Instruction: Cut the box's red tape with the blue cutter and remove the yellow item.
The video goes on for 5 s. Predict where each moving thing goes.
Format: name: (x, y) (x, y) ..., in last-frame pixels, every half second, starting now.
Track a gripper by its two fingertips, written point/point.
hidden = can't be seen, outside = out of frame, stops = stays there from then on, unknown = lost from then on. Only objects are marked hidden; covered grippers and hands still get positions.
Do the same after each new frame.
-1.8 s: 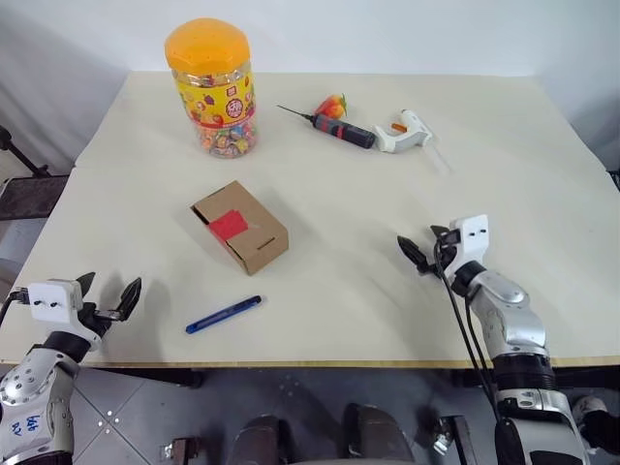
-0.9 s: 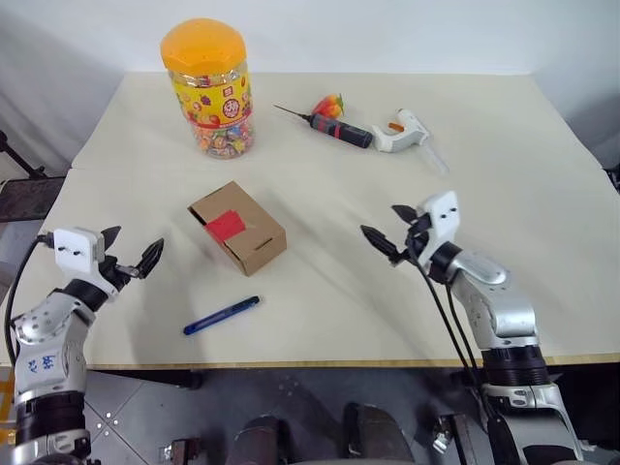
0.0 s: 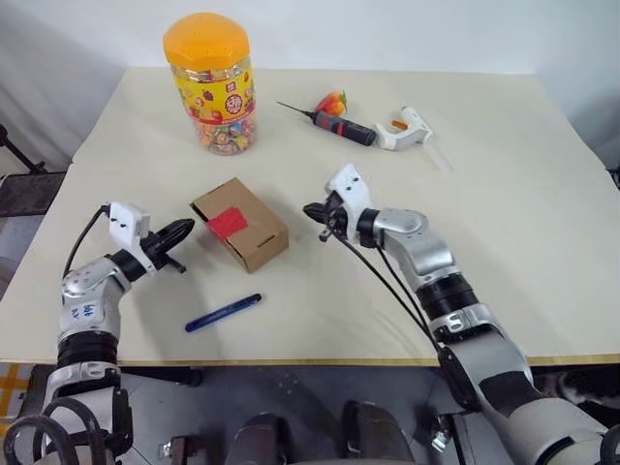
cardboard box with red tape: (240, 224) (270, 219) (288, 218) (288, 219) (299, 224) (325, 238) (350, 248) (364, 253) stops
blue cutter: (224, 313) (222, 313) (223, 313) (220, 315) (219, 315) (224, 311) (230, 307) stops
left gripper: (193, 220)/(195, 223) (237, 204)/(238, 208) (227, 208)/(229, 211) (237, 233)/(239, 236) (267, 234)/(268, 238) (287, 215)/(288, 219) (311, 211)/(312, 215) (320, 214)/(320, 218) (273, 177)/(282, 189) (209, 204)/(225, 228) (171, 279)/(188, 315)
right gripper: (303, 210)/(305, 206) (287, 232)/(288, 228) (296, 196)/(298, 193) (318, 183)/(320, 179) (335, 215)/(337, 211) (351, 262)/(352, 258) (374, 287)/(375, 283) (397, 298)/(398, 294) (423, 265)/(434, 251) (408, 245)/(423, 217) (371, 258)/(379, 217)

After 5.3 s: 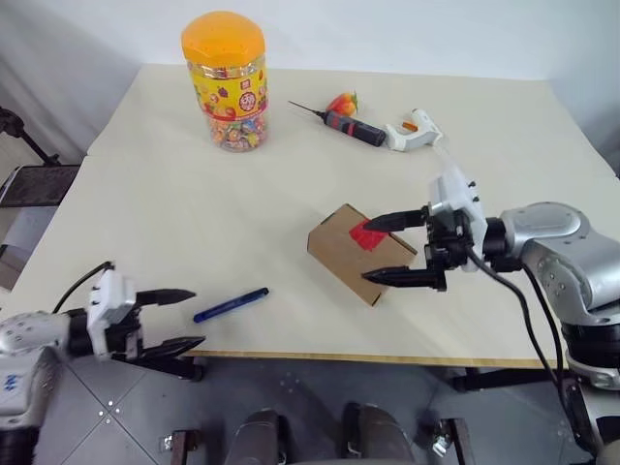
left gripper: (197, 294)/(206, 338) (220, 290)/(226, 323) (219, 304)/(220, 319) (222, 311)/(224, 320) (225, 306)/(227, 323) (226, 294)/(230, 335) (223, 294)/(226, 322) (217, 309)/(219, 318) (218, 317)/(223, 327) (199, 283)/(218, 318) (199, 282)/(225, 320)
right gripper: (361, 276)/(362, 228) (354, 292)/(356, 242) (357, 288)/(363, 239) (327, 294)/(327, 247) (282, 292)/(280, 266) (288, 299)/(286, 271) (290, 294)/(289, 267) (292, 293)/(291, 265) (294, 285)/(294, 259) (298, 290)/(297, 264) (301, 294)/(299, 267)

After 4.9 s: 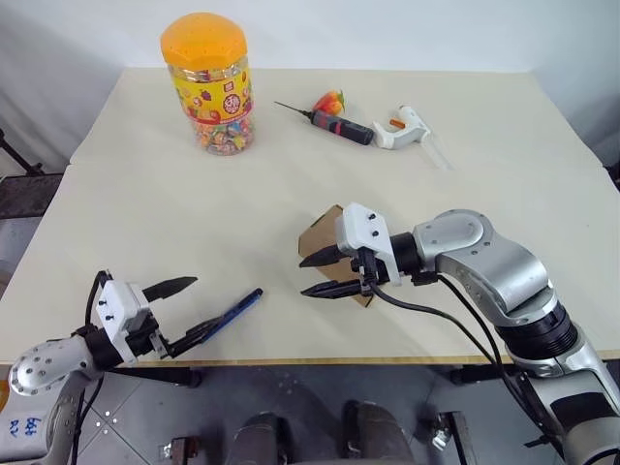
blue cutter: (230, 315) (232, 314) (232, 314) (232, 314) (234, 319) (250, 334) (250, 335) (246, 336) (246, 336) (253, 317) (265, 270)
left gripper: (198, 278)/(223, 317) (205, 299)/(233, 332) (212, 304)/(232, 329) (219, 310)/(229, 325) (225, 316)/(228, 326) (241, 328)/(242, 341) (242, 329)/(243, 342) (240, 330)/(240, 343) (240, 330)/(240, 343) (244, 313)/(245, 325) (251, 270)/(256, 281)
right gripper: (300, 293)/(298, 266) (302, 298)/(299, 271) (298, 295)/(296, 273) (293, 292)/(293, 275) (280, 296)/(280, 291) (270, 324)/(270, 320) (274, 335)/(274, 330) (260, 337)/(260, 333) (247, 339)/(247, 335) (279, 291)/(281, 276) (303, 239)/(308, 217)

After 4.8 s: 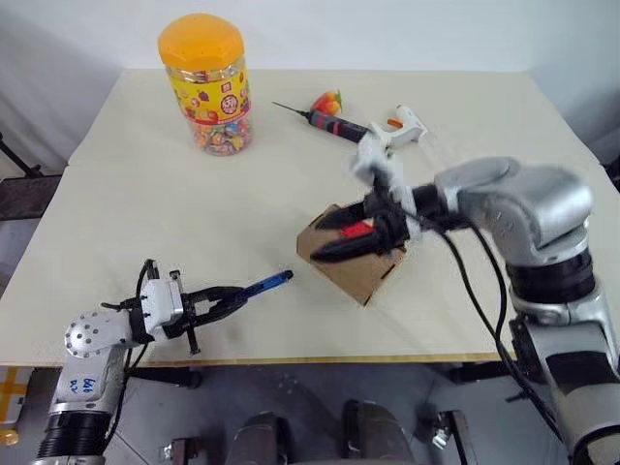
blue cutter: (256, 290) (278, 239) (281, 240) (283, 241) (285, 242) (288, 244) (288, 241) stops
left gripper: (244, 288)/(248, 299) (263, 242)/(268, 254) (267, 241)/(273, 253) (271, 241)/(278, 252) (275, 242)/(282, 253) (279, 244)/(284, 256) (278, 242)/(283, 253) (277, 239)/(283, 251) stops
right gripper: (310, 258)/(315, 226) (294, 210)/(298, 204) (289, 221)/(294, 215) (285, 231)/(289, 226) (286, 237)/(287, 231) (290, 240)/(289, 233) (296, 246)/(299, 231) (293, 241)/(294, 230) stops

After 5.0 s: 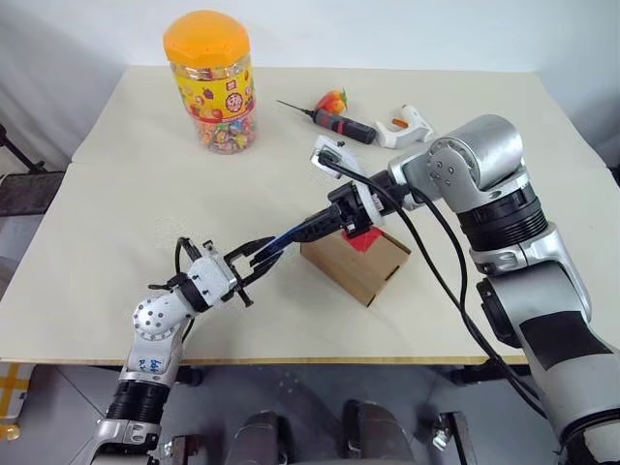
cardboard box with red tape: (355, 255) (355, 255) (364, 255) (363, 255) (364, 255) (367, 255) stops
blue cutter: (285, 238) (292, 223) (331, 184) (373, 181) (391, 189) (394, 198) (400, 205) (405, 207) (406, 209) stops
left gripper: (275, 236)/(284, 251) (201, 213)/(235, 252) (262, 252)/(285, 288) (316, 235)/(324, 248) (343, 230)/(344, 234) (345, 232)/(346, 236) (348, 233)/(349, 237) stops
right gripper: (290, 239)/(294, 230) (296, 221)/(301, 212) (336, 186)/(339, 177) (376, 186)/(381, 178) (393, 194)/(399, 186) (393, 203)/(399, 196) (399, 210)/(405, 204) (404, 213)/(410, 206) (406, 214)/(412, 208) stops

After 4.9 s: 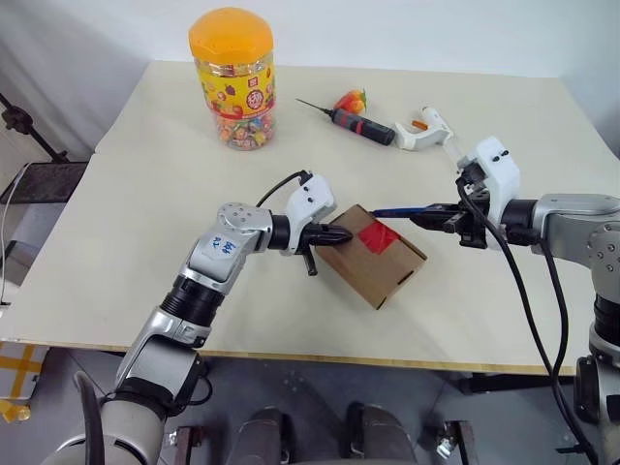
cardboard box with red tape: (371, 256) (371, 256) (371, 256) (372, 257) (373, 257) (374, 257) (373, 256) (367, 251) (366, 248) (359, 251) (344, 257)
blue cutter: (410, 212) (409, 213) (409, 213) (415, 216) (432, 219) (462, 213) (493, 212) (479, 259) (474, 288) stops
left gripper: (352, 233)/(352, 237) (352, 233)/(352, 237) (353, 233)/(353, 237) (355, 233)/(355, 237) (357, 233)/(357, 237) (358, 233)/(358, 237) (358, 232)/(358, 236) (338, 211)/(338, 215) (325, 225)/(326, 229) (321, 257)/(321, 261) (314, 250)/(314, 254)
right gripper: (409, 218)/(415, 211) (408, 219)/(413, 212) (409, 219)/(414, 212) (416, 222)/(420, 214) (435, 226)/(440, 217) (470, 222)/(476, 213) (503, 224)/(510, 215) (479, 230)/(500, 220) (440, 230)/(459, 222) (393, 240)/(394, 235) (375, 266)/(376, 261)

